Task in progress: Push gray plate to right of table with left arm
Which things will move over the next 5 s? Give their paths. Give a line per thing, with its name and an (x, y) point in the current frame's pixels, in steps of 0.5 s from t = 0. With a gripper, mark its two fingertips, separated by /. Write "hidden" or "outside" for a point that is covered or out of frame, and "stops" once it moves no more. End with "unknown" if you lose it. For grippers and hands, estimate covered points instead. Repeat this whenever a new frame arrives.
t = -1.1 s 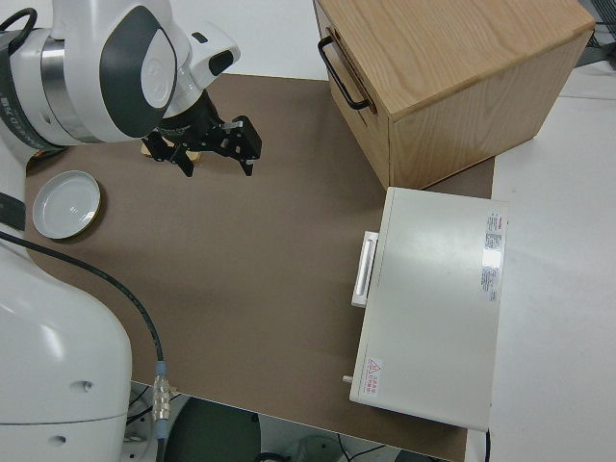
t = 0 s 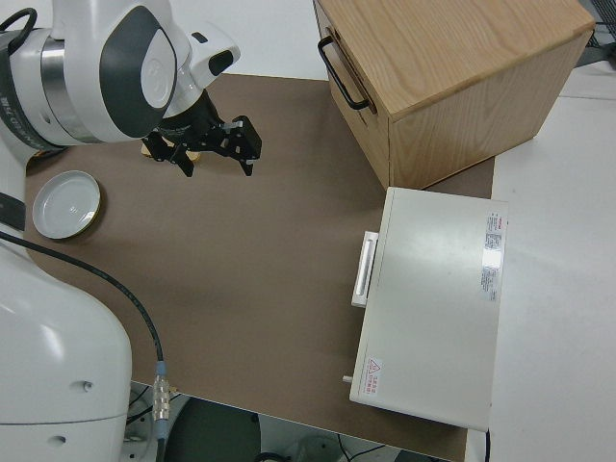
gray plate: (66, 204) (66, 204) (66, 204) (66, 204) (66, 204) (80, 205) (93, 206) (107, 208) (142, 217) (177, 226) (205, 236)
left gripper: outside outside (38, 186)/(8, 190) (40, 196)/(23, 198) (42, 206)/(38, 207) (54, 209)/(50, 210) (66, 211)/(62, 212) (79, 214)/(76, 215) (113, 225)/(110, 227) (146, 236)/(143, 238) (173, 247)/(170, 249)

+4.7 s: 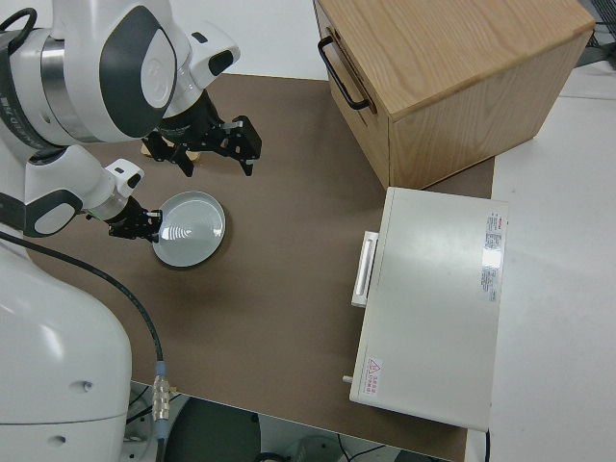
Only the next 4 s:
gray plate: (189, 229) (213, 239) (228, 246) stops
left gripper: (157, 240)/(154, 242) (182, 251)/(179, 252) (200, 257)/(189, 261) (210, 256)/(177, 265) (202, 252)/(163, 261) (146, 227)/(104, 231) outside outside outside

